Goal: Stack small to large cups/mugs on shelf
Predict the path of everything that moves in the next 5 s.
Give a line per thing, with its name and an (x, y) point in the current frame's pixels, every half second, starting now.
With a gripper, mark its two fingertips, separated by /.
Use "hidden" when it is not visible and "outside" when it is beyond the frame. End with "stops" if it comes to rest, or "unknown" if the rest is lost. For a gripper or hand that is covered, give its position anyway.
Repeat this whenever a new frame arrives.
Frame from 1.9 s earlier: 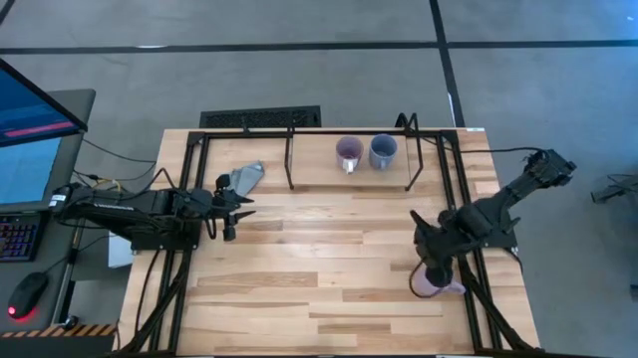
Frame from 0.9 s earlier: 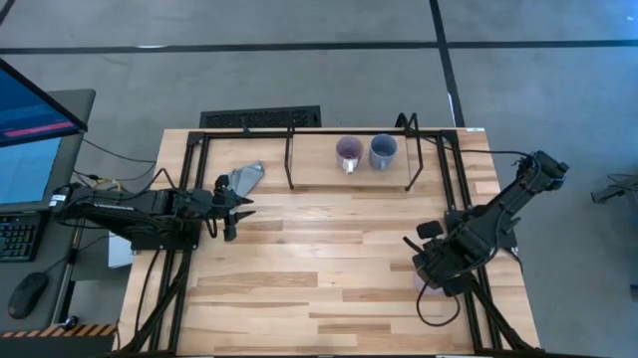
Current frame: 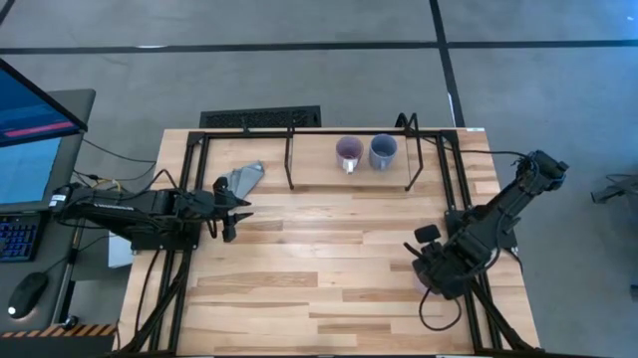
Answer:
light purple mug: (431, 282) (430, 282) (429, 282) (429, 280) (418, 277) (396, 274) (369, 242) (342, 209) (325, 213) (319, 212) (317, 190)
robot's right gripper: (430, 272)/(425, 261) (430, 271)/(425, 260) (429, 271)/(424, 261) (424, 269)/(420, 258) (411, 269)/(409, 261) (395, 254)/(395, 252) (365, 235)/(366, 233) (351, 193)/(351, 191) (327, 199)/(327, 197) (318, 197)/(319, 195) (326, 171)/(327, 169)

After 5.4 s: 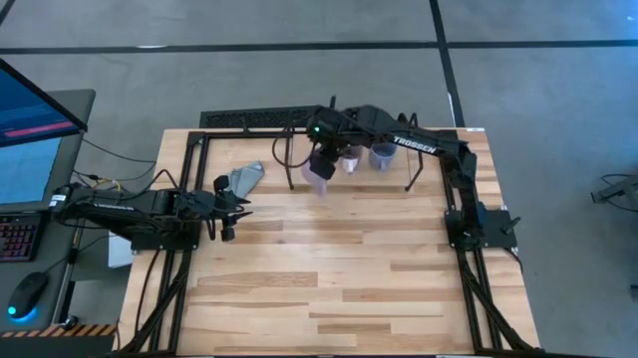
light purple mug: (316, 173) (313, 154) (310, 145) (307, 143) (310, 146) (313, 151) (313, 154) (314, 157) stops
robot's right gripper: (324, 152)/(325, 151) (323, 134)/(324, 133) (321, 126)/(322, 124) (317, 126)/(318, 124) (316, 131)/(317, 129) (320, 135)/(321, 134) (321, 140)/(322, 138) stops

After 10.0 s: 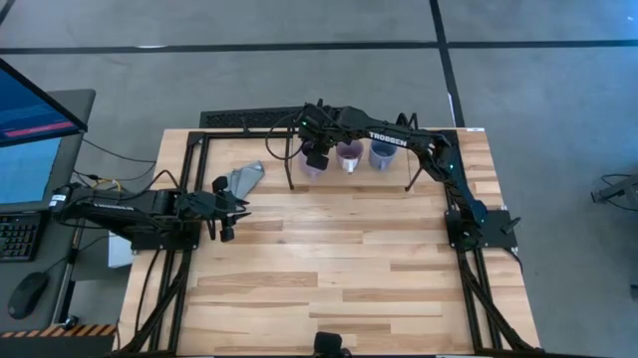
robot's right gripper: (316, 145)/(318, 138) (316, 144)/(319, 138) (316, 145)/(318, 138) (316, 145)/(319, 139) (316, 147)/(319, 138) (314, 149)/(318, 137) (311, 139)/(316, 125) (330, 125)/(336, 110) (354, 119)/(360, 102) (376, 141)/(383, 124) (400, 177)/(403, 161)

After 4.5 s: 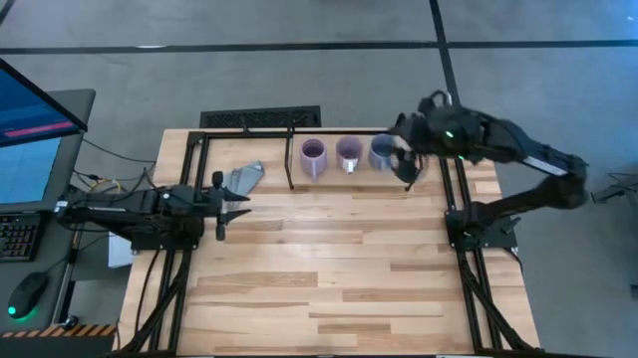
robot's left gripper: (251, 200)/(252, 210) (247, 192)/(249, 201) (243, 179)/(246, 188) (237, 162)/(242, 170) (230, 152)/(237, 159) (229, 156)/(235, 163) (231, 158)/(237, 165) (232, 159)/(237, 166) (234, 162)/(240, 169) (238, 166)/(242, 173) (239, 167)/(243, 175)
robot's right gripper: (379, 144)/(386, 127) (402, 177)/(405, 161) (430, 165)/(437, 150) (437, 152)/(448, 140) (428, 152)/(439, 141) (422, 154)/(432, 144) (430, 146)/(442, 139) (434, 143)/(446, 138) stops

